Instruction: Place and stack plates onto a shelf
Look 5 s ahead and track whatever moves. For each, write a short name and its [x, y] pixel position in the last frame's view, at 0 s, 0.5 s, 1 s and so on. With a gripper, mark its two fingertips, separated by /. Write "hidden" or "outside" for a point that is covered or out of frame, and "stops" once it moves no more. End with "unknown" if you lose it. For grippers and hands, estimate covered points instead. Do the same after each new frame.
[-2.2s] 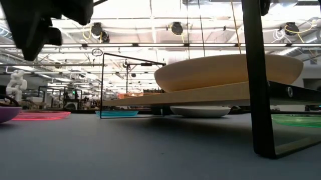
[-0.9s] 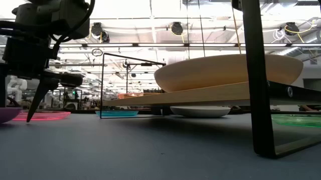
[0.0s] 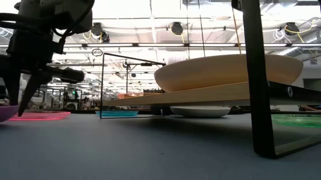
purple plate: [0, 114] [3, 94] [11, 78] [15, 76] [29, 42] [44, 1] hidden hidden hidden [161, 0] [190, 16]
robot's left gripper: [16, 117]/[15, 117] [23, 98]/[22, 98] [47, 80]/[46, 80] [48, 80]/[47, 79] [57, 73]/[56, 73] [94, 10]/[94, 9] outside outside outside [152, 0]/outside [159, 32]/[159, 32]
robot's right gripper: outside outside outside [220, 18]/[220, 18] [264, 47]/[265, 47] [281, 54]/[283, 55] [306, 80]/[308, 81] [307, 93]/[309, 93] [307, 94]/[308, 94] [297, 83]/[298, 84] [290, 77]/[291, 79]

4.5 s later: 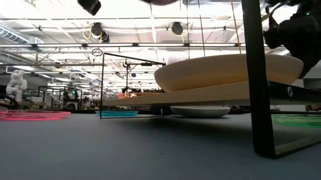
purple plate: [161, 0] [190, 16] [214, 30] [217, 38] [220, 46] [223, 54] [224, 59] [226, 64] [228, 66] [231, 66] [234, 66]
beige plate: [229, 73] [229, 73] [229, 73] [229, 73] [229, 73] [229, 73] [230, 73] [230, 73] [232, 72] [235, 72] [238, 72]
robot's left gripper: [152, 0]/outside [159, 32]/[159, 32] [163, 54]/[164, 54] [162, 65]/[163, 64] [159, 67]/[161, 65] [159, 67]/[162, 65] [159, 68]/[162, 65] [156, 71]/[166, 63] [160, 65]/[170, 57] [158, 61]/[167, 52] [159, 60]/[162, 58]
robot's right gripper: [297, 83]/[298, 84] [290, 77]/[291, 79] [290, 77]/[292, 79] [288, 77]/[289, 79] [286, 77]/[287, 78] [284, 77]/[286, 78] [285, 77]/[286, 78] [285, 77]/[286, 78] [285, 77]/[286, 78] [279, 82]/[279, 83] [262, 95]/[262, 95]

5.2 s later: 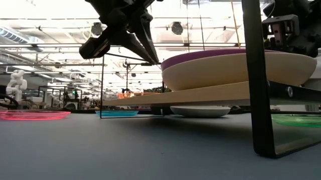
purple plate: [235, 66] [237, 65] [235, 64] [236, 64] [236, 64] [235, 64] [235, 63] [239, 60] [237, 62] [240, 62] [243, 61]
robot's left gripper: [156, 63]/[158, 62] [168, 68]/[170, 67] [166, 74]/[168, 72] [177, 63]/[179, 61] [170, 68]/[172, 66] [168, 66]/[170, 65] [163, 66]/[165, 65] [168, 71]/[170, 70] [160, 71]/[161, 70] [163, 72]/[165, 70] [171, 74]/[173, 73]
robot's right gripper: [258, 94]/[258, 94] [257, 93]/[257, 93] [259, 92]/[259, 92] [261, 92]/[261, 92] [264, 91]/[264, 91] stops

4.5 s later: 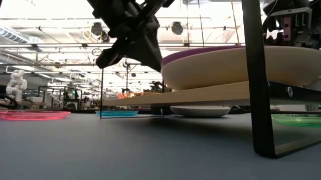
purple plate: [240, 62] [243, 61] [246, 59] [249, 57] [249, 56] stops
robot's left gripper: [163, 72]/[165, 70] [171, 74]/[173, 73] [172, 75]/[173, 74] [169, 52]/[171, 51] [148, 61]/[150, 60] [149, 67]/[150, 66] [149, 69]/[150, 67] [156, 61]/[158, 59] [153, 69]/[155, 67] [154, 69]/[155, 67] [168, 54]/[169, 51]
robot's right gripper: [265, 90]/[265, 90] [265, 90]/[265, 90] [265, 90]/[265, 90] [270, 95]/[270, 95] [263, 52]/[263, 52] [262, 75]/[262, 75] [263, 79]/[263, 79] [269, 65]/[269, 65] [268, 73]/[268, 73] [263, 75]/[263, 75] [285, 59]/[285, 59]

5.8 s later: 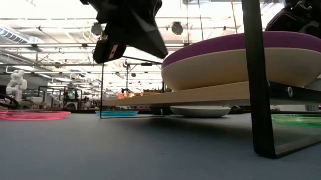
purple plate: [244, 53] [244, 54] [244, 54] [244, 54] [239, 55] [231, 57] [223, 59] stops
beige plate: [243, 69] [243, 69] [243, 69] [243, 69] [238, 70] [230, 72] [222, 73] stops
wooden shelf with black frame: [221, 93] [221, 93] [221, 93] [221, 93] [218, 93] [213, 94] [208, 95] stops
robot's left gripper: [165, 56]/[166, 53] [168, 56]/[169, 54] [168, 58]/[169, 56] [172, 29]/[173, 27] [161, 44]/[162, 43] [156, 73]/[157, 73] [161, 69]/[162, 68] [154, 80]/[154, 80] [155, 95]/[156, 95] [155, 98]/[156, 99] [156, 98]/[156, 98]
robot's right gripper: [285, 68]/[285, 68] [283, 52]/[283, 52] [283, 52]/[283, 52] [281, 49]/[281, 50] [263, 55]/[263, 55] [241, 48]/[241, 48] [245, 55]/[245, 55] [246, 58]/[246, 58] stops

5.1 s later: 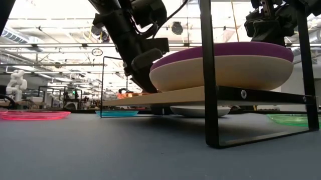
translucent green plate: [302, 120] [302, 120] [302, 120] [302, 120] [301, 120] [301, 120] [297, 116] [289, 109] [282, 101] [269, 79] [262, 69]
robot's left gripper: [156, 97]/[157, 97] [162, 73]/[163, 72] [159, 32]/[160, 31] [157, 20]/[158, 19] [157, 19]/[157, 18] [156, 19]/[157, 18] [156, 20]/[157, 19] [156, 20]/[157, 19] [153, 24]/[154, 23] [151, 27]/[152, 26] [152, 27]/[152, 25]
robot's right gripper: [246, 58]/[246, 58] [267, 76]/[267, 76] [283, 81]/[283, 81] [295, 103]/[298, 106] [309, 119]/[311, 122] [316, 123]/[318, 126] [316, 122]/[317, 122] [310, 110]/[310, 110] [291, 89]/[291, 89] [278, 74]/[278, 74] [267, 61]/[267, 61]

